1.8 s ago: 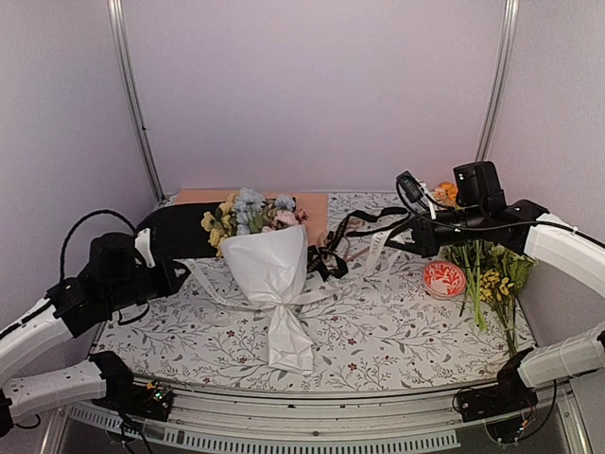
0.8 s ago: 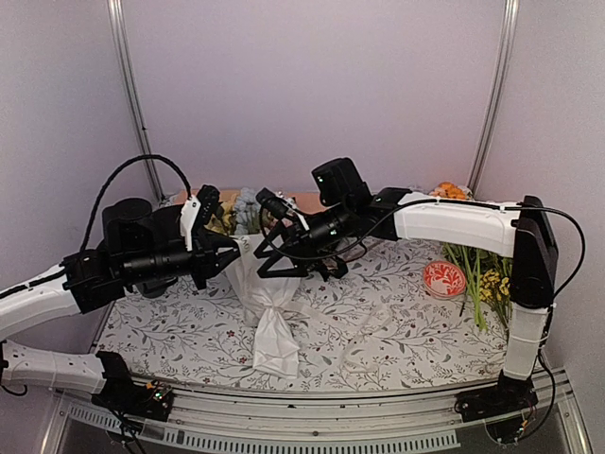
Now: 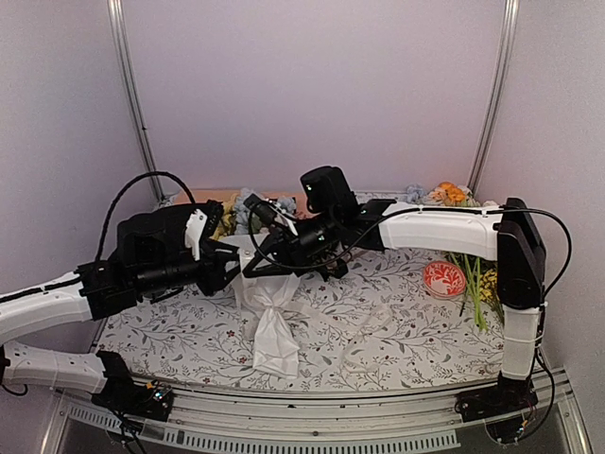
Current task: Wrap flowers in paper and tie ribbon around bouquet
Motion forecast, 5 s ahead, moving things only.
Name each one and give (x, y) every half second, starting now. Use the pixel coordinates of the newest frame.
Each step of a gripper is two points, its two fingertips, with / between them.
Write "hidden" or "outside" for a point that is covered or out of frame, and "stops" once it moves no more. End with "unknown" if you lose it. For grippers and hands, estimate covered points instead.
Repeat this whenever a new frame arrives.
cream printed ribbon: (310, 314) (310, 314) (310, 314) (309, 315) (306, 322) (299, 319) (255, 301) (262, 315) (266, 319) (272, 321) (278, 318)
robot's left gripper: (241, 252)/(250, 260) (238, 294)/(256, 319) (263, 292)/(266, 294) (264, 291)/(264, 291) (265, 292)/(265, 292) (269, 299)/(269, 299) (274, 314)/(274, 314) (276, 321)/(276, 321) (272, 316)/(272, 316) (278, 296)/(278, 296) (280, 297)/(281, 297)
robot's right gripper: (245, 275)/(245, 274) (250, 274)/(250, 274) (250, 273)/(250, 273) (345, 267)/(368, 261) (340, 368)/(367, 357) (334, 319)/(335, 319) (187, 176)/(187, 176) (156, 260)/(181, 245) (214, 237)/(246, 215) (280, 340)/(299, 319) (274, 329)/(281, 322)

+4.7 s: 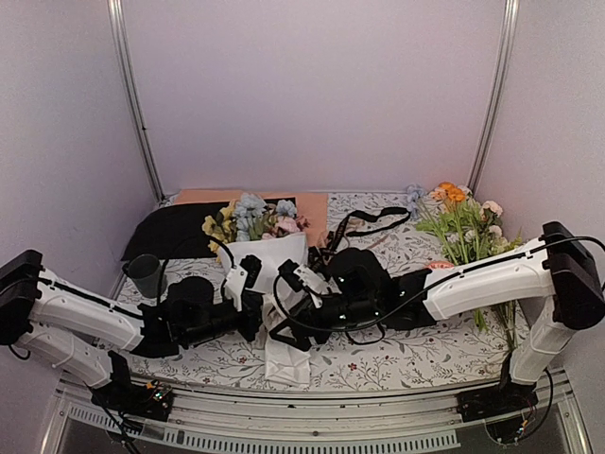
cream printed ribbon: (276, 321) (280, 316) (281, 311) (280, 309) (282, 304) (285, 297) (314, 312) (323, 334) (317, 338) (313, 337) (310, 336)
robot's left gripper: (279, 299)/(279, 299) (278, 298)/(280, 300) (243, 305)/(268, 314) (186, 314)/(210, 307) (209, 311)/(209, 311) (272, 268)/(272, 269) (380, 325)/(380, 325) (390, 373)/(389, 374) (379, 327)/(377, 371) (270, 267)/(280, 289) (255, 274)/(278, 297)
robot's right gripper: (271, 335)/(290, 315) (279, 322)/(280, 322) (285, 284)/(285, 283) (281, 289)/(282, 289) (280, 290)/(280, 290) (272, 280)/(272, 280) (272, 273)/(272, 272) (274, 276)/(274, 276) (276, 278)/(276, 277) (274, 278)/(274, 278) (269, 283)/(269, 283)

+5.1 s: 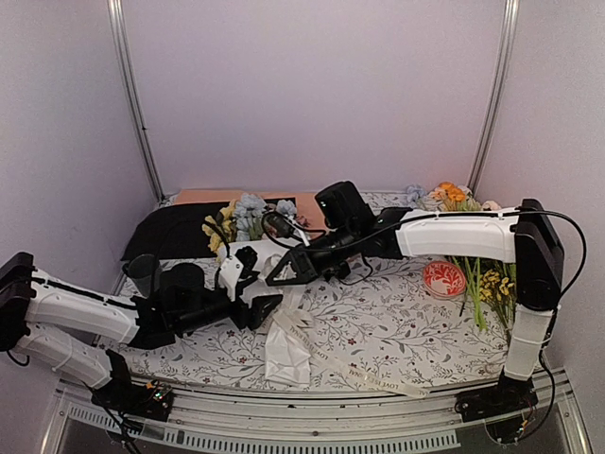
robot's left gripper: (260, 274)/(281, 296) (280, 281)/(281, 282) (272, 292)/(273, 292) (272, 291)/(272, 291) (271, 297)/(271, 297) (263, 294)/(268, 296) (252, 315)/(260, 313) (248, 283)/(261, 282) (214, 311)/(233, 308) (249, 319)/(271, 332) (259, 327)/(271, 336)
robot's right gripper: (268, 283)/(268, 283) (264, 286)/(265, 286) (301, 288)/(313, 287) (306, 318)/(312, 318) (301, 306)/(302, 306) (293, 307)/(293, 307) (294, 309)/(295, 309) (309, 322)/(309, 322) stops

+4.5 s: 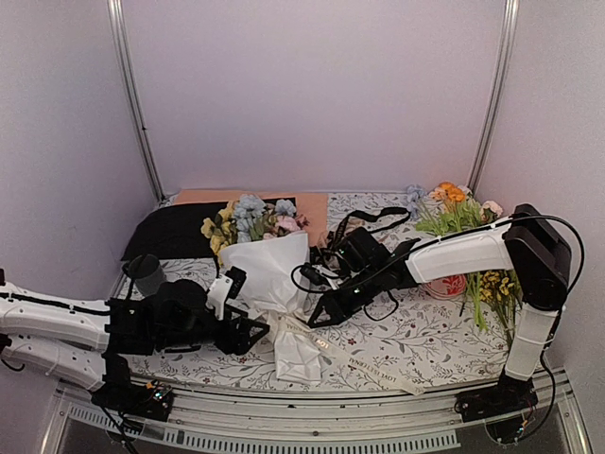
robot's left gripper: (248, 317)/(269, 330) (259, 329)/(272, 338) (249, 325)/(249, 325) (246, 336)/(246, 336) (243, 340)/(243, 340) (228, 337)/(240, 341) (261, 319)/(276, 336) (282, 272)/(290, 281) (294, 285)/(301, 298) (290, 281)/(297, 297) (254, 280)/(271, 291)
robot's right gripper: (311, 324)/(312, 324) (312, 325)/(312, 325) (312, 324)/(314, 323) (309, 310)/(318, 308) (309, 316)/(310, 316) (305, 298)/(306, 298) (306, 298)/(307, 298) (307, 298)/(308, 297) (304, 289)/(305, 287) (323, 302)/(327, 299) (316, 302)/(323, 298)

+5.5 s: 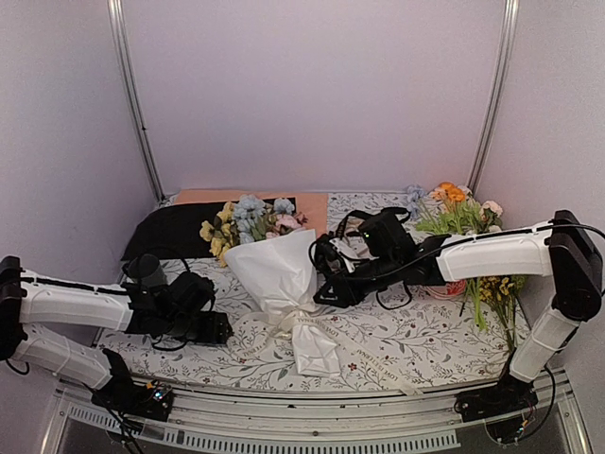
cream printed ribbon: (311, 338) (311, 335) (313, 328) (314, 325) (314, 325) (312, 322) (309, 318) (302, 319) (296, 325) (302, 330) (304, 332)
robot's left gripper: (207, 332)/(232, 333) (245, 334)/(245, 335) (281, 267)/(281, 267) (292, 263)/(292, 263) (287, 271)/(287, 271) (276, 267)/(277, 267) (259, 270)/(260, 270) (265, 268)/(265, 268) (263, 276)/(263, 276) (236, 318)/(256, 321) (292, 288)/(300, 293)
robot's right gripper: (315, 299)/(323, 294) (320, 298)/(327, 292) (312, 288)/(315, 280) (313, 301)/(320, 292) (320, 329)/(328, 318) (320, 327)/(320, 326) (325, 311)/(326, 310) (291, 296)/(291, 296) (288, 325)/(288, 325) (318, 325)/(319, 325) (325, 320)/(325, 320)

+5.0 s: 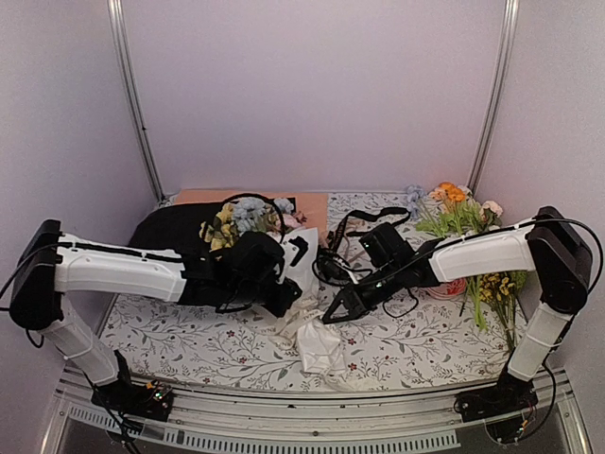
robot's left gripper: (292, 288)/(300, 293) (300, 294)/(306, 299) (298, 299)/(303, 302) (299, 292)/(299, 292) (301, 292)/(301, 292) (303, 296)/(304, 296) (296, 297)/(307, 304) (277, 280)/(290, 289) (276, 297)/(278, 298) (285, 297)/(291, 302) (287, 301)/(296, 309)
robot's right gripper: (325, 320)/(325, 320) (325, 322)/(325, 322) (323, 320)/(323, 320) (321, 321)/(322, 321) (308, 307)/(308, 307) (295, 303)/(296, 303) (291, 302)/(291, 302) stops

